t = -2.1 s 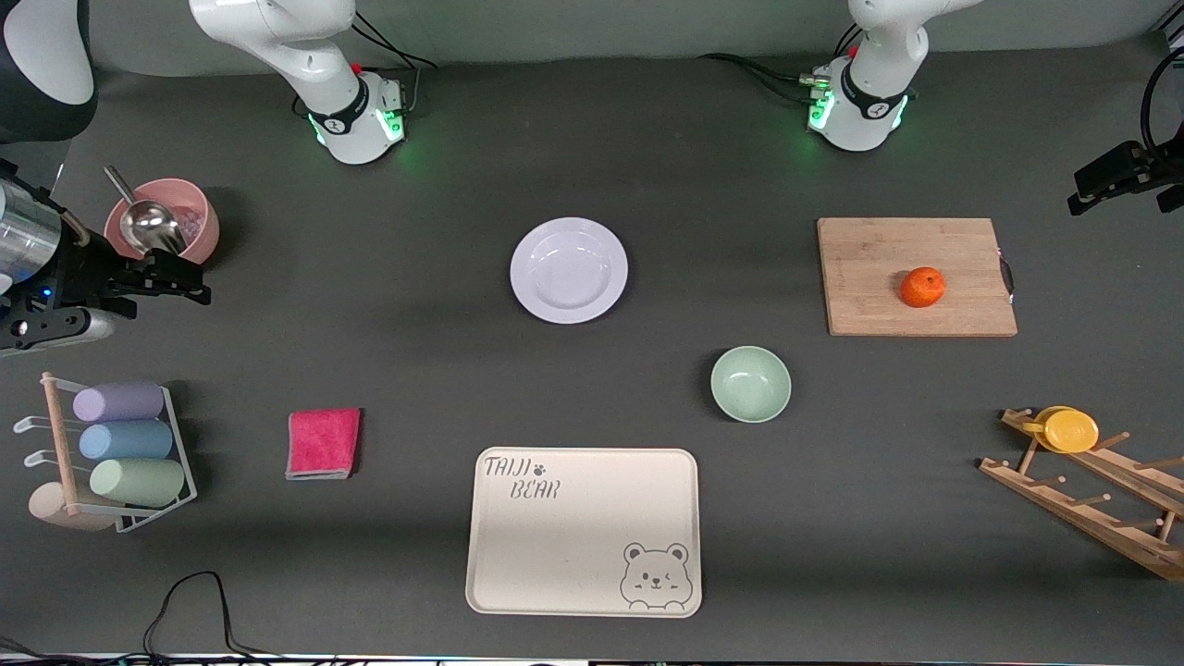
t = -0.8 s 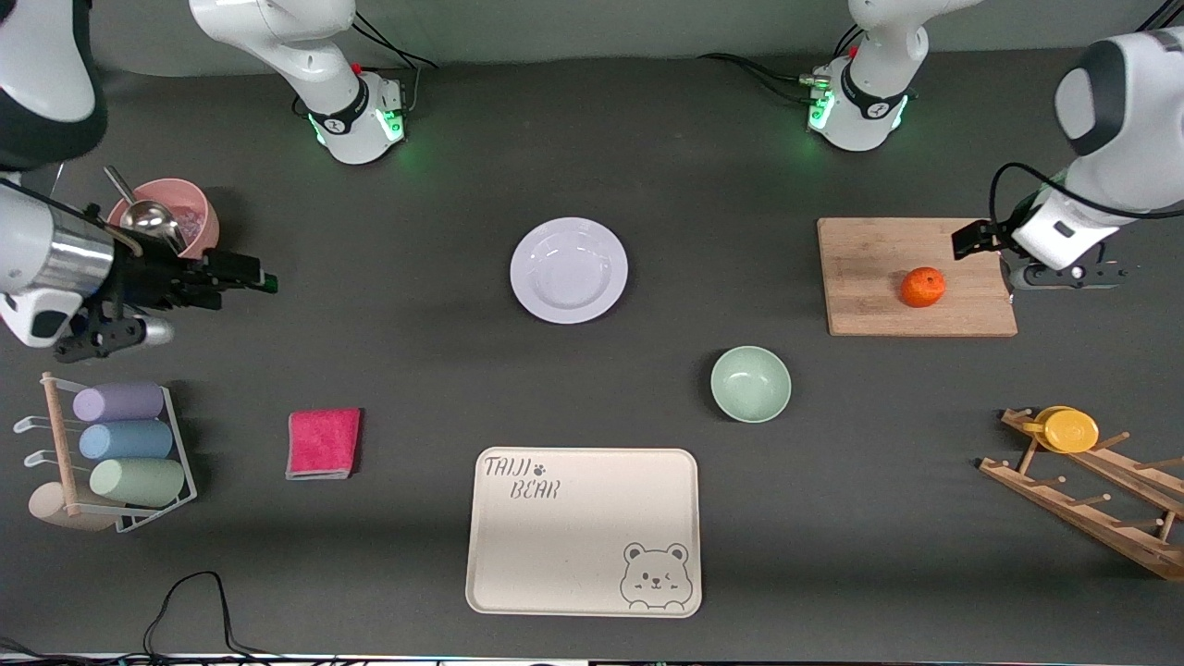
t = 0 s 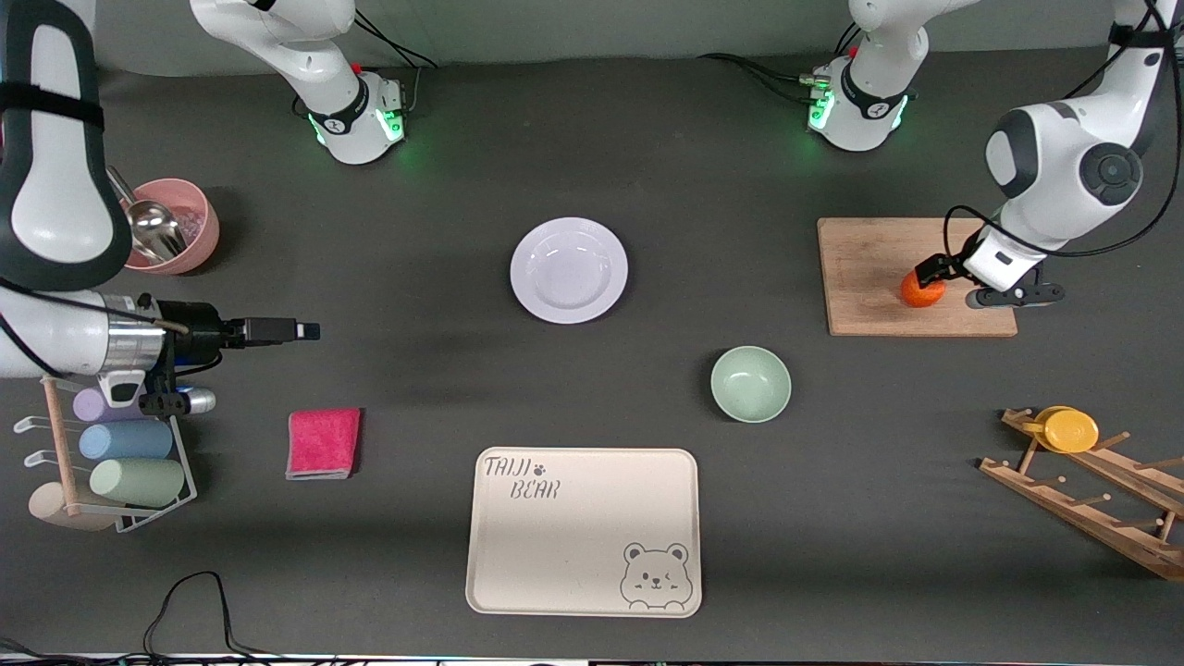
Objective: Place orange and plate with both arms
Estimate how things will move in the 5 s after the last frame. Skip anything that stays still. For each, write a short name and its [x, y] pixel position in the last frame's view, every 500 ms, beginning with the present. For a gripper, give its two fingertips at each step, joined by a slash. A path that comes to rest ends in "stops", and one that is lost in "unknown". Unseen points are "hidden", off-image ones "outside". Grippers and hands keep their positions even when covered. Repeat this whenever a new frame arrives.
orange: [923, 287] [923, 289] [921, 290] [899, 281] [760, 237] [651, 235] [597, 238] [577, 250] stops
robot's left gripper: [923, 284]/[973, 280] [901, 286]/[947, 281] [903, 285]/[936, 282] [888, 274]/[925, 273] [743, 229]/[784, 226] [629, 226]/[667, 220] [576, 231]/[611, 225] [554, 244]/[587, 238] [552, 252]/[585, 245] [549, 275]/[596, 266] [610, 290]/[667, 280]
robot's right gripper: [283, 337]/[318, 333] [282, 337]/[305, 336] [316, 326]/[322, 325] [336, 308]/[323, 319] [375, 303]/[360, 293] [400, 302]/[389, 273] [410, 317]/[405, 281] [418, 312]/[414, 289] [444, 320]/[446, 303] [469, 300]/[473, 287] [498, 287]/[503, 269]

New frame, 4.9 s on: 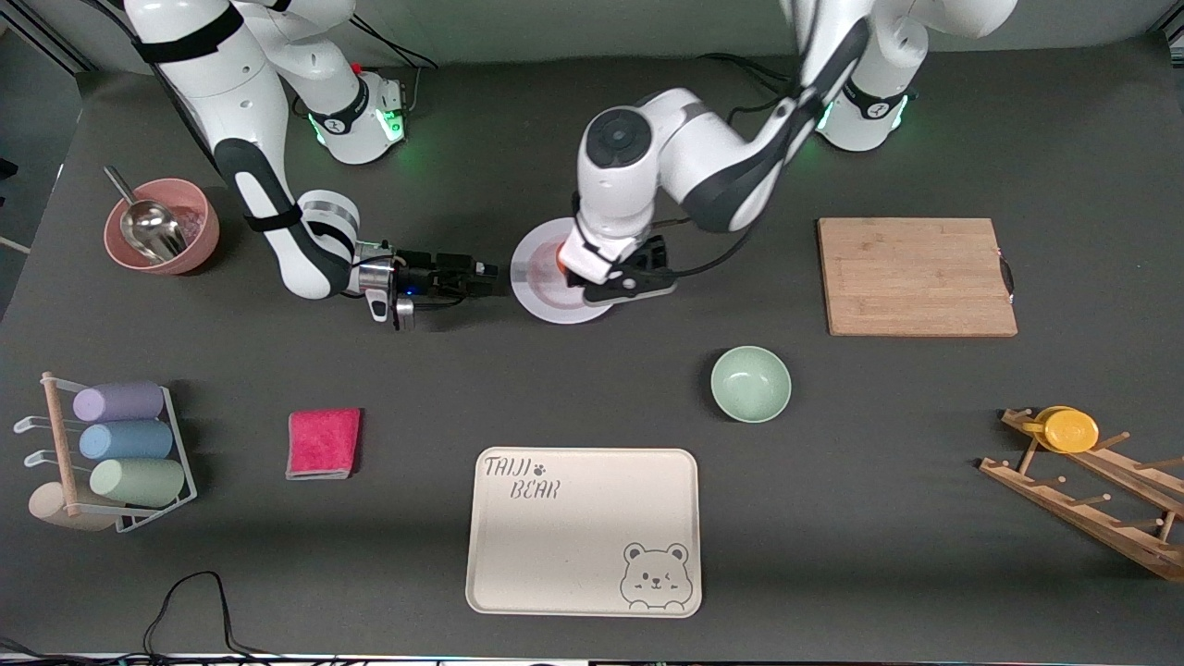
robot's left gripper: [586, 289]/[640, 278] [767, 303]/[838, 300] [941, 279]/[1022, 286] [1005, 262]/[1090, 270] [1009, 245]/[1095, 253] [1005, 244]/[1090, 251] [1011, 245]/[1097, 251] [1026, 245]/[1111, 250] stops
robot's right gripper: [493, 288]/[499, 272] [505, 284]/[512, 263] [511, 285]/[518, 260] [512, 285]/[519, 259] [518, 284]/[525, 257] [519, 285]/[526, 257] [523, 285]/[529, 259] [525, 284]/[530, 259] [527, 283]/[531, 261] [532, 278]/[535, 266] [534, 271]/[535, 270]

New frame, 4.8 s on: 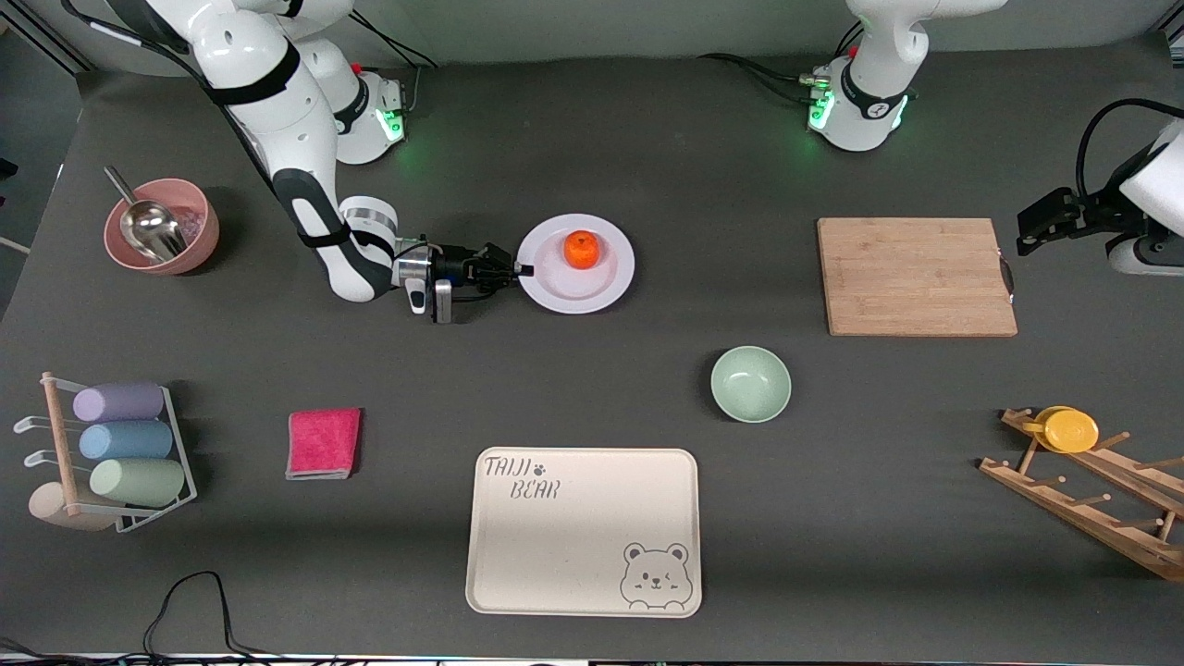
orange: [581, 248] [583, 244] [581, 273] [578, 350] [576, 424] [583, 469] [588, 489] [588, 491] [575, 494] stops
pale lavender plate: [575, 263] [577, 259] [574, 290] [571, 368] [569, 442] [575, 486] [579, 507] [579, 509] [566, 510] stops
robot's right gripper: [534, 272]/[534, 271] [535, 268]/[535, 267] [530, 299]/[530, 298] [517, 366]/[517, 365] [518, 452]/[518, 451] [526, 498]/[526, 498] [528, 506]/[528, 506] [525, 510]/[528, 511] [498, 518]/[507, 517] [476, 524]/[493, 515] [418, 499]/[448, 483]

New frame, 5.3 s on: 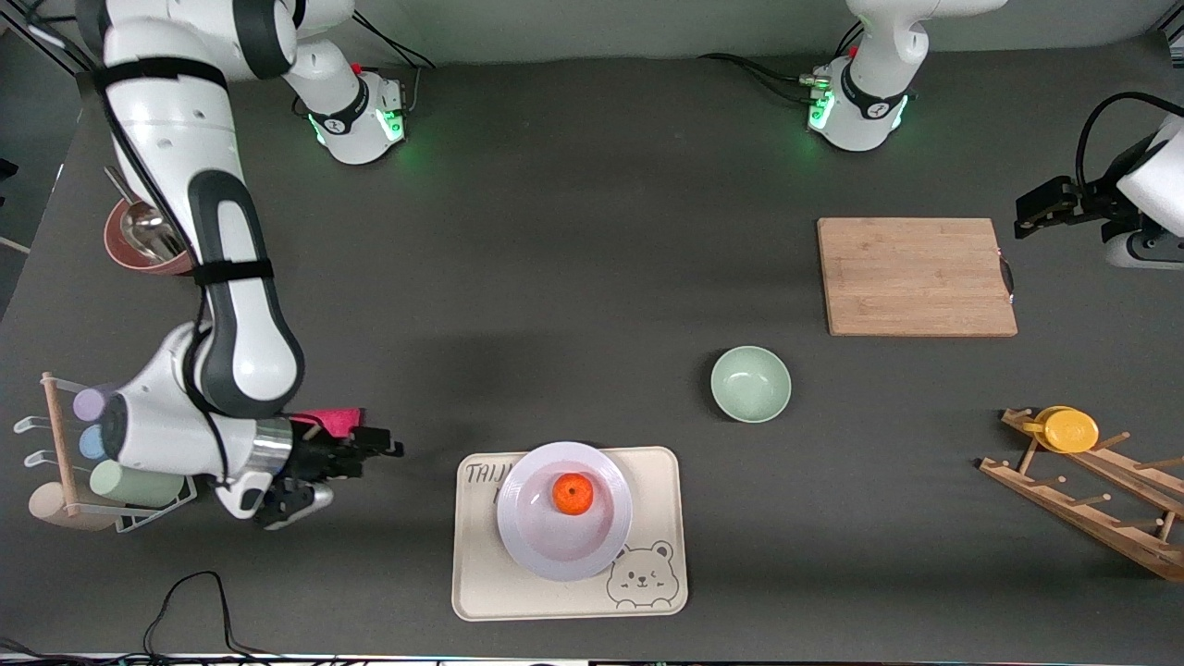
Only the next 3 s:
robot's left gripper: [1021, 231]/[1103, 235] [1027, 227]/[1109, 231] [1053, 233]/[1139, 235] [1065, 234]/[1151, 234] stops
robot's right gripper: [363, 470]/[401, 451] [274, 395]/[327, 380] [205, 330]/[266, 312] [167, 309]/[234, 292] [160, 296]/[228, 282] stops

